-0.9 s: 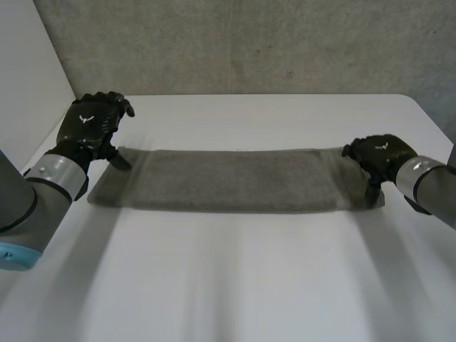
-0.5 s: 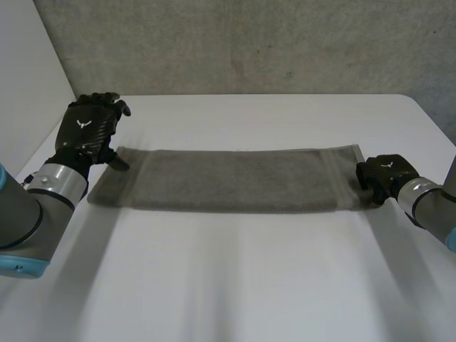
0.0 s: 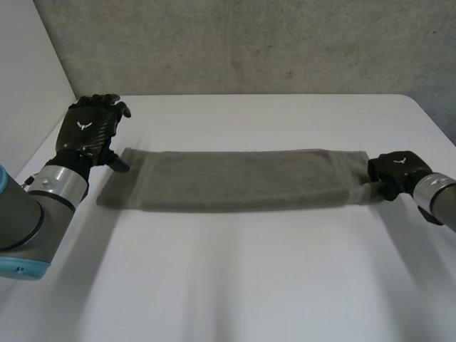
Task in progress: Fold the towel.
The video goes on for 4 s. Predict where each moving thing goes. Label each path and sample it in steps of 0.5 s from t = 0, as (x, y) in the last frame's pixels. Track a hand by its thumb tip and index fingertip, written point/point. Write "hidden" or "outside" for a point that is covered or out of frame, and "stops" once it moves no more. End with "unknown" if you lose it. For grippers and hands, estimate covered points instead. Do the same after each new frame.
gray towel: (242, 180) (270, 185) (265, 188) (254, 189) (252, 191) (253, 192) (285, 202) (260, 202) (259, 203)
left five-fingered robot hand: (128, 170)/(129, 116) (127, 170)/(127, 117) (127, 170)/(129, 118) (136, 176)/(139, 123) (145, 182)/(150, 130) (145, 182)/(150, 130) (146, 182)/(151, 130) (159, 170)/(165, 115) (216, 170)/(227, 114)
right five-fingered robot hand: (384, 196)/(373, 180) (341, 150)/(329, 132) (256, 147)/(245, 133) (264, 185)/(252, 166) (331, 222)/(318, 192) (321, 217)/(316, 197) (348, 192)/(337, 175) (222, 229)/(206, 209) (301, 211)/(281, 152)

